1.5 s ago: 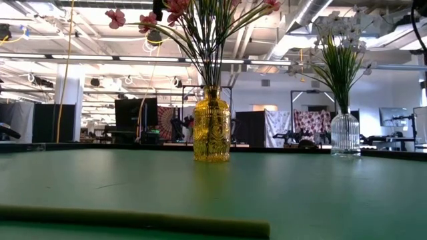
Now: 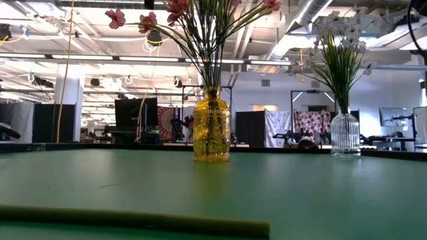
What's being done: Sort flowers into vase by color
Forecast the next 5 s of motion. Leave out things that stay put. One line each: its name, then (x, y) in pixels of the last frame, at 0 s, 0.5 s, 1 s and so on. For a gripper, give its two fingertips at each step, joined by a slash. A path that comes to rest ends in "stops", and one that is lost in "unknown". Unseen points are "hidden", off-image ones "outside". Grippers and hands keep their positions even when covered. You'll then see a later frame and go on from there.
robot's left gripper: outside (164, 22)/(167, 10) (129, 54)/(133, 51) (103, 65)/(102, 60) (93, 57)/(86, 48) (104, 22)/(97, 8) outside outside outside outside outside

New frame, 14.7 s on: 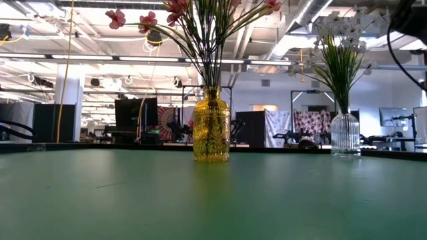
robot's left gripper: outside outside outside outside outside outside (104, 24)/(104, 23) (109, 50)/(109, 49) (112, 57)/(112, 57) stops
robot's right gripper: outside outside (387, 19)/(387, 19) (369, 30)/(369, 30) (344, 28)/(344, 28) (317, 45)/(317, 45) (315, 59)/(315, 60) (323, 68)/(323, 69) (326, 74)/(326, 74) (329, 90)/(328, 92) (329, 91)/(328, 92)

